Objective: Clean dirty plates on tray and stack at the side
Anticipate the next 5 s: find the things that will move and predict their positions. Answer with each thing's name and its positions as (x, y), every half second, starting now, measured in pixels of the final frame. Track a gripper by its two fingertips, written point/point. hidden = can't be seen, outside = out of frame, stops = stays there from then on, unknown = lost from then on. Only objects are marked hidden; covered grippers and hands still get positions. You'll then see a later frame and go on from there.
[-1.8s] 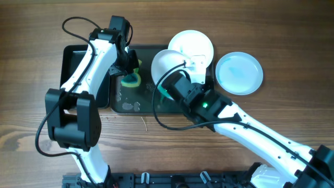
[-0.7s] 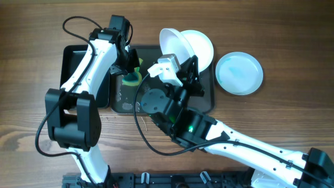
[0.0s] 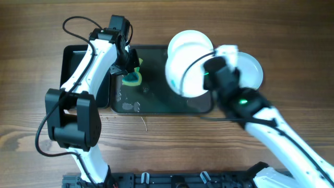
green and yellow sponge: (133, 74) (133, 74) (133, 74) (133, 73) (133, 73) (133, 73) (132, 73) (128, 62) (127, 58) stops
white plate: (189, 72) (243, 68) (241, 75) (240, 77) (240, 75) stops
white plate: (190, 52) (190, 52) (190, 52) (190, 52) (190, 52) (190, 52) (190, 52) (190, 52) (191, 52) (183, 66) (174, 74)
robot's left gripper: (132, 71)/(132, 71) (132, 71)/(132, 71) (132, 71)/(132, 71) (132, 70)/(132, 70) (132, 70)/(132, 70) (132, 70)/(132, 70) (132, 70)/(132, 70) (127, 56)/(127, 56) stops
robot's right gripper: (219, 67)/(219, 67) (267, 77)/(268, 77) (261, 87)/(261, 87) (259, 77)/(265, 82) (233, 85)/(239, 88) (227, 94)/(231, 95) (225, 91)/(227, 92) (214, 61)/(218, 62) (207, 66)/(211, 68) (205, 71)/(205, 71) (186, 90)/(190, 90)

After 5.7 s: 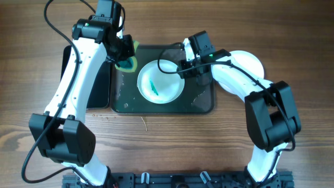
green and yellow sponge: (127, 58) (129, 58) (137, 64) (148, 72) (159, 79) (148, 77) (156, 73) (156, 77) (163, 73) (146, 77) (161, 80)
white plate: (161, 81) (160, 80) (159, 75) (159, 76) (159, 76) (159, 75) (161, 73) (158, 77) stops
robot's left gripper: (126, 55)/(126, 55) (127, 54)/(127, 54) (138, 61)/(138, 61) (148, 72)/(148, 72) (166, 79)/(166, 79) (142, 74)/(142, 74) (159, 68)/(159, 68) (157, 73)/(157, 73) (165, 66)/(165, 66) (140, 75)/(140, 75) (167, 77)/(167, 77)
robot's right gripper: (178, 70)/(186, 69) (180, 73)/(180, 73) (180, 79)/(181, 79) stops

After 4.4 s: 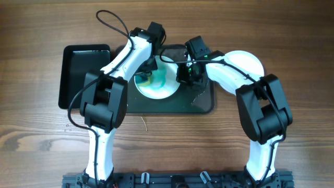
green and yellow sponge: (144, 76) (158, 82) (158, 76) (137, 74) (122, 68) stops
white plate: (157, 77) (158, 79) (158, 77) (158, 77) (161, 81) (168, 73) (170, 69) (173, 66) (188, 64) (223, 63) (241, 66)
robot's left gripper: (138, 73)/(138, 73) (163, 78)/(163, 78) (152, 71)/(152, 71) (135, 69)/(135, 69) (120, 62)/(120, 62) stops
robot's right gripper: (179, 81)/(179, 81) (180, 81)/(180, 81) (179, 81)/(179, 81) (179, 81)/(179, 81) (184, 84)/(184, 84) (192, 71)/(192, 71) (191, 67)/(191, 67) (197, 61)/(197, 61) (192, 70)/(192, 70) (232, 68)/(232, 68) (272, 73)/(272, 73)

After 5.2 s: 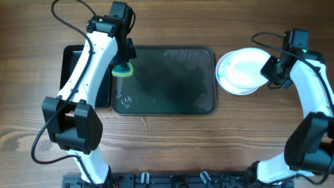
green and yellow sponge: (123, 67) (102, 66) (85, 67) (89, 80) (89, 76) stops
white plate: (246, 68) (243, 70) (240, 72) stops
robot's left gripper: (121, 60)/(121, 60) (114, 62)/(114, 62) (82, 59)/(82, 59) (82, 76)/(93, 73) (59, 61)/(88, 52) stops
robot's right gripper: (269, 77)/(269, 77) (253, 75)/(267, 82) (242, 73)/(257, 78) (239, 73)/(253, 77) (234, 70)/(263, 72) (249, 96)/(282, 97) (250, 88)/(284, 86) (243, 77)/(276, 70) (232, 97)/(260, 91) (229, 100)/(256, 94) (228, 100)/(255, 94)

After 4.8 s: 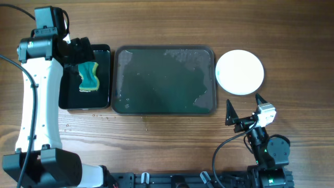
robot's left gripper: (59, 61)/(88, 53) (59, 61)/(88, 53) (59, 61)/(88, 53) (59, 61)/(88, 53) (59, 61)/(88, 53) (59, 61)/(88, 53) (59, 61)/(88, 53) (57, 59)/(88, 52) (70, 54)/(105, 55) (89, 86)/(119, 91) (91, 94)/(121, 99)

